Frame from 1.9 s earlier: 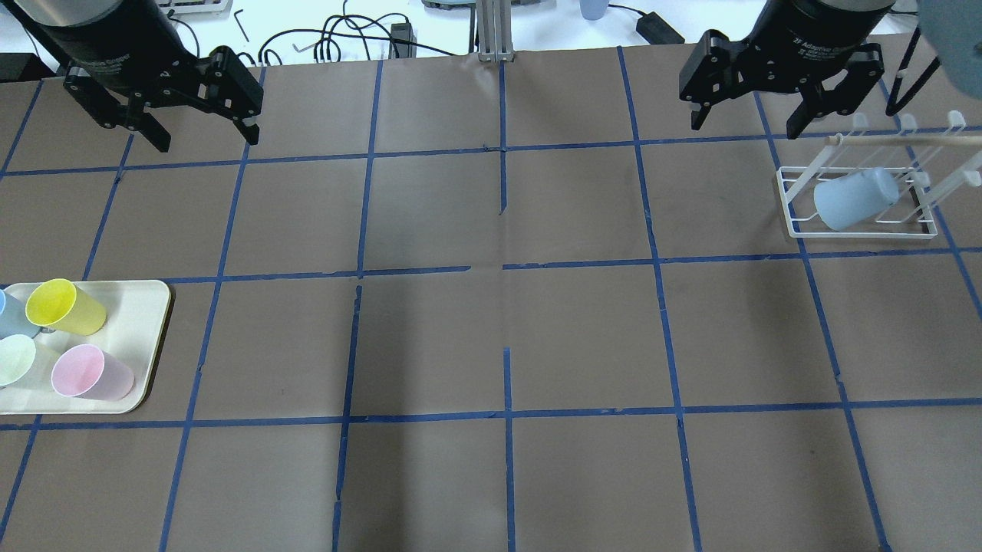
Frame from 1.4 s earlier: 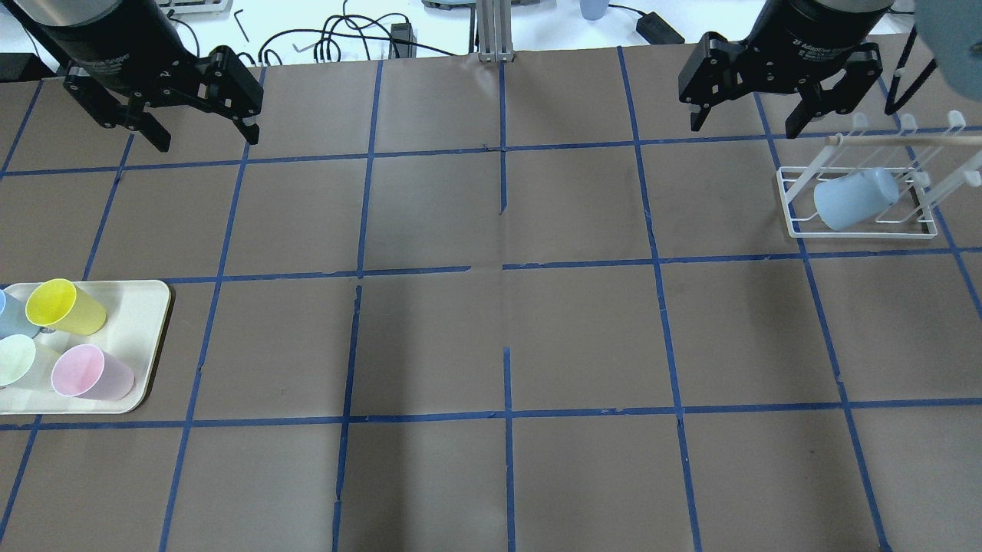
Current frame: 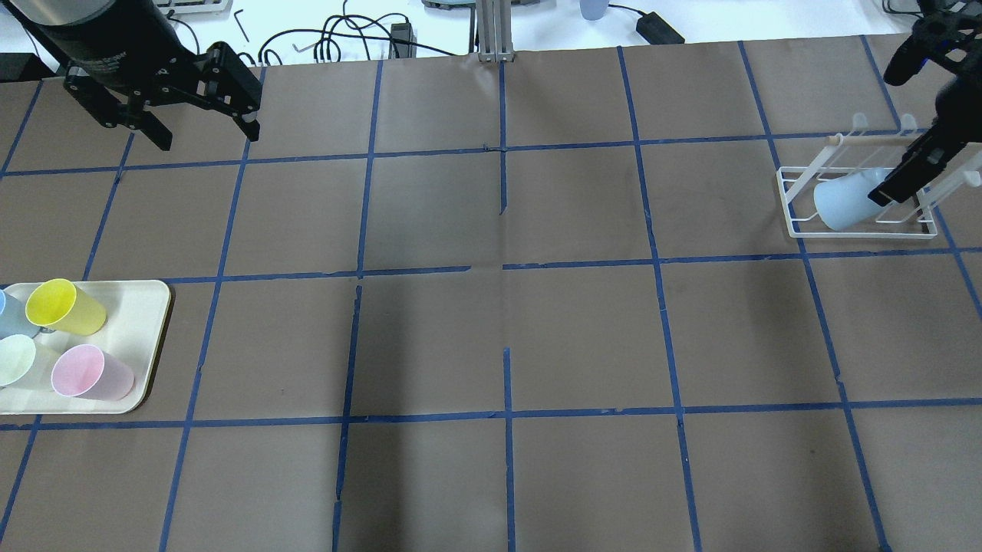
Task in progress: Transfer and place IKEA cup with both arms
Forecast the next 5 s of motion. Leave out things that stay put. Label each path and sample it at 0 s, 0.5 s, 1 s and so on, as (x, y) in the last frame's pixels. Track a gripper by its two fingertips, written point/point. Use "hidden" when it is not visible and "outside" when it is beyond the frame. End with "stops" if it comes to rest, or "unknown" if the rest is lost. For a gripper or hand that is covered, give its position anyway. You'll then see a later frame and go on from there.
light blue cup: (855, 198) (855, 198) (855, 198) (855, 198) (855, 197) (855, 193) (856, 192) (864, 187) (871, 182) (867, 162) (850, 141)
robot's right gripper: (879, 196)/(919, 151) (897, 213)/(917, 164) (883, 212)/(897, 164) (877, 209)/(892, 161) (869, 208)/(883, 162) (861, 216)/(874, 171) (861, 213)/(872, 174) (863, 208)/(874, 175) (880, 199)/(892, 164) (901, 181)/(917, 145) (854, 157)/(872, 127)

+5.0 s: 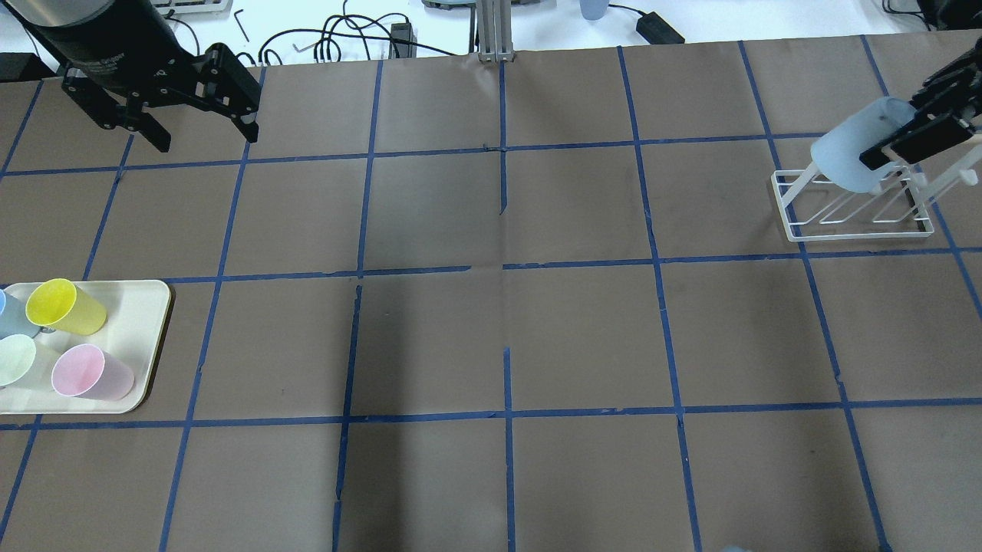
light blue cup: (862, 144) (745, 115) (652, 83) (555, 69) (497, 83) (465, 74) stops
robot's left gripper: (171, 146)/(252, 136) (212, 156)/(285, 141) (300, 160)/(343, 121) (386, 129)/(389, 63) (413, 141)/(395, 70) (445, 158)/(424, 86) (452, 165)/(426, 89) (454, 158)/(421, 74) (468, 152)/(438, 76) (471, 140)/(447, 78) (473, 132)/(458, 90)
robot's right gripper: (864, 159)/(883, 128) (743, 128)/(758, 112) (653, 86)/(660, 96) (551, 60)/(558, 84) (493, 77)/(504, 100) (463, 65)/(475, 89) stops

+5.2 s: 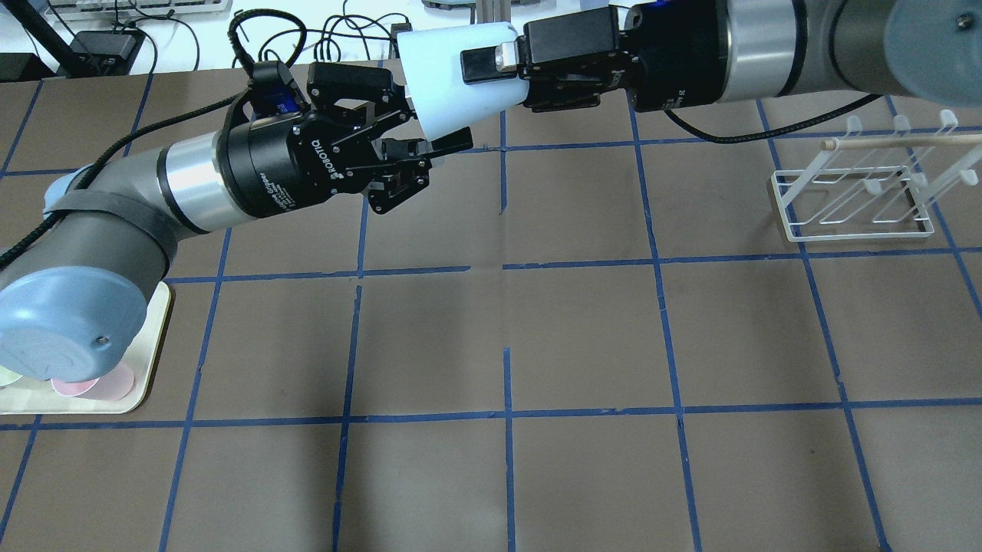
light blue cup: (462, 78) (469, 81) (476, 85) (474, 95) (446, 140) (371, 215) (249, 272) (153, 305) (116, 315) stops
robot's left gripper: (475, 134)/(463, 94) (475, 129)/(473, 117) (474, 123)/(474, 120) (471, 132)/(471, 129) (440, 169)/(440, 167) (355, 243)/(356, 242) (227, 285)/(228, 284) (119, 311)/(121, 311) (91, 315)/(93, 315) stops
robot's right gripper: (460, 68)/(473, 94) (467, 62)/(483, 96) (467, 51)/(483, 92) outside/(513, 48) outside/(601, 53) (641, 89)/(667, 121) (693, 146)/(744, 165) (682, 171)/(760, 177) (672, 142)/(754, 146) (674, 132)/(759, 135) (675, 132)/(760, 135)

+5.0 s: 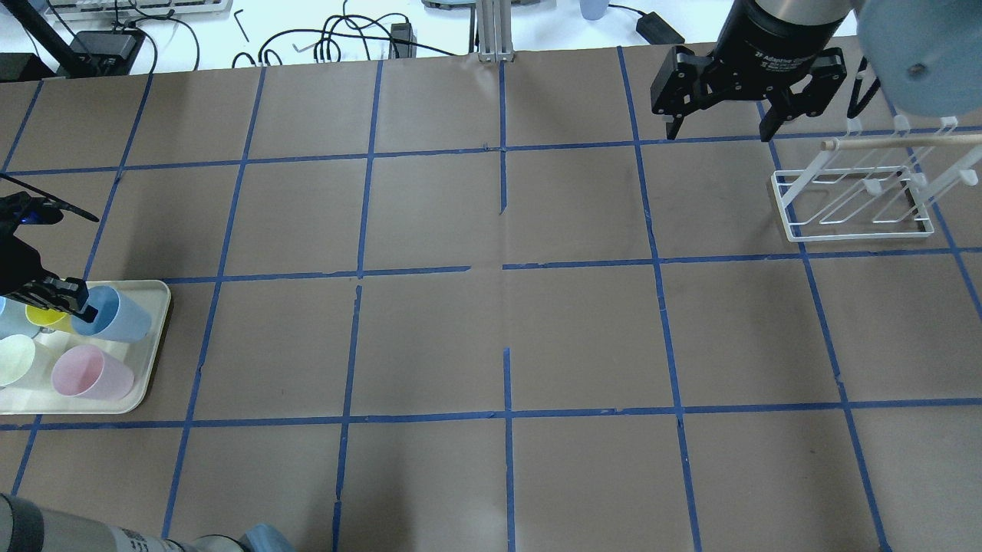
robot's left gripper: (91, 316)/(93, 316) (91, 319)/(92, 319) (85, 320)/(103, 321) (83, 320)/(107, 321) (75, 319)/(110, 319) (60, 313)/(108, 314) (49, 295)/(102, 297) (99, 216)/(166, 213) (210, 183)/(287, 175) (231, 189)/(311, 183) (217, 185)/(298, 178)

